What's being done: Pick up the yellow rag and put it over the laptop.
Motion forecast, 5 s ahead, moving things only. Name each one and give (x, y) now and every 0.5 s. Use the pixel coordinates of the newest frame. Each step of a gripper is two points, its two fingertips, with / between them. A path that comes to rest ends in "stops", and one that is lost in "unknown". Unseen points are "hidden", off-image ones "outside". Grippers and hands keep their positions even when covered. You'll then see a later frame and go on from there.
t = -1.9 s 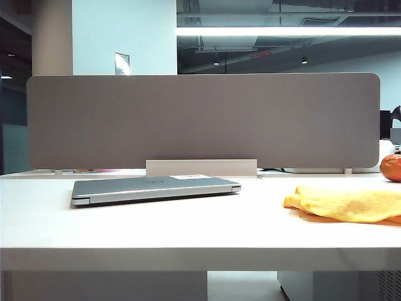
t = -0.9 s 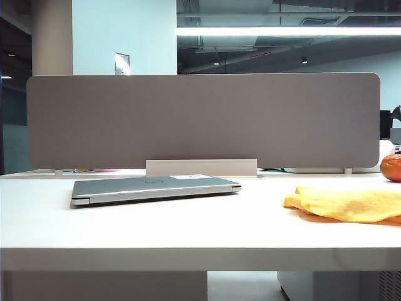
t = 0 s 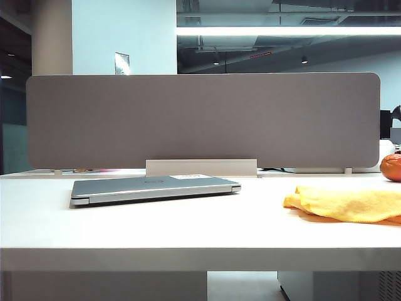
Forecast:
yellow rag: (350, 205) (350, 205) (350, 205) (350, 205) (350, 205) (350, 205) (350, 205) (350, 202) (309, 182) (263, 134) (222, 114)
robot's right gripper: outside outside (390, 83)/(397, 85) (354, 140)/(385, 147) (351, 185)/outside (365, 185)/outside (365, 204)/outside (385, 200)/(386, 200) (327, 163)/(328, 164) (257, 83)/(258, 84) (228, 58)/(229, 58)

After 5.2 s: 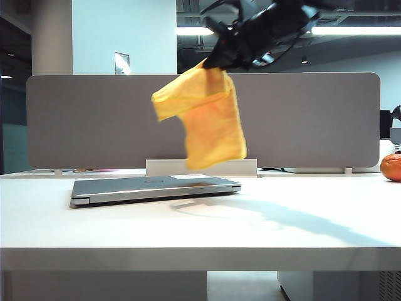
yellow rag: (206, 114) (181, 143) (168, 166) (160, 169) (159, 172) stops
robot's right gripper: (207, 69)/(208, 70) (179, 98)/(180, 99) (162, 144)/(177, 153) (146, 144)/(163, 161) (156, 158)/(169, 173) (178, 153)/(184, 160) (233, 139)/(233, 139) (278, 93)/(278, 93) (313, 57)/(313, 57) (356, 5)/(357, 5) outside

